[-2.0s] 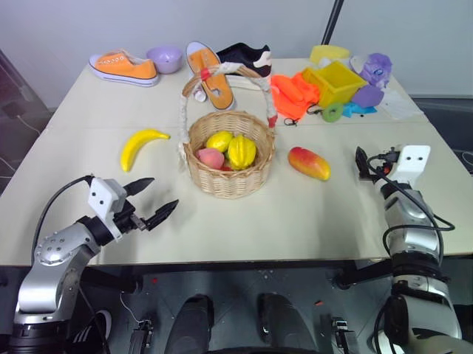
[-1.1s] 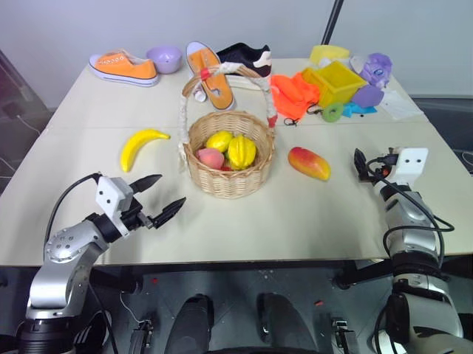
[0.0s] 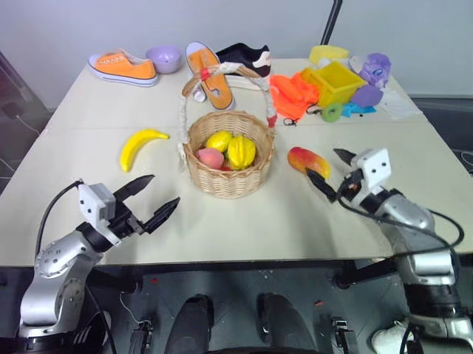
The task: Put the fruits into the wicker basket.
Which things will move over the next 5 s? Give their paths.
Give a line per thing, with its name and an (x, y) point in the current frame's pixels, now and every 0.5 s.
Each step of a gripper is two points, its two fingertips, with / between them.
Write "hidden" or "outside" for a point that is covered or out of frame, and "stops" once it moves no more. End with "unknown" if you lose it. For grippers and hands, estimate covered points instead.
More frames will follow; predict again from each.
red and yellow mango: (309, 163) (309, 163) (311, 162) (312, 160) (309, 161) (288, 163) (251, 157) (231, 155) stops
left gripper: (155, 175)/(180, 197) (167, 176)/(191, 200) (173, 176)/(198, 202) (173, 174)/(198, 201) (169, 171)/(194, 196) (160, 167)/(186, 190) (151, 165)/(180, 186) (127, 160)/(160, 174) (93, 153)/(130, 159) (88, 138)/(127, 140) (117, 151)/(145, 157)
right gripper: (306, 168)/(333, 149) (299, 166)/(324, 146) (294, 163)/(318, 145) (296, 165)/(319, 147) (291, 166)/(315, 149) (270, 167)/(292, 144) (242, 153)/(262, 127) (248, 164)/(266, 131) (266, 190)/(288, 158) (253, 187)/(275, 153) (252, 187)/(274, 154)

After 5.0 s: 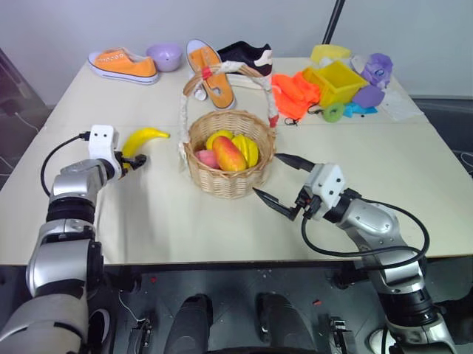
red and yellow mango: (230, 154) (230, 154) (238, 153) (234, 155) (232, 155) (229, 154) (229, 154) (229, 154) (227, 149) (283, 138) (355, 147)
yellow banana: (138, 142) (131, 141) (159, 152) (220, 113) (219, 125) (217, 131) (217, 131) (217, 131) (217, 126) (286, 113) (371, 127)
wicker basket: (229, 150) (229, 150) (239, 149) (236, 150) (233, 150) (229, 150) (229, 150) (229, 150) (228, 145) (288, 134) (362, 147)
left gripper: (117, 151)/(145, 157) (108, 156)/(126, 157) (140, 173)/(157, 176) (198, 136)/(214, 139) (203, 130)/(229, 136) (184, 140)/(213, 157) (152, 154)/(180, 170) (140, 171)/(168, 192) (147, 173)/(174, 195) (161, 163)/(186, 186) (194, 159)/(212, 185)
right gripper: (252, 187)/(274, 154) (253, 185)/(276, 152) (268, 179)/(291, 148) (266, 179)/(290, 148) (263, 179)/(288, 148) (266, 172)/(292, 144) (264, 144)/(291, 121) (255, 123)/(283, 105) (264, 120)/(278, 117) (333, 118)/(347, 116) (401, 154)/(420, 144)

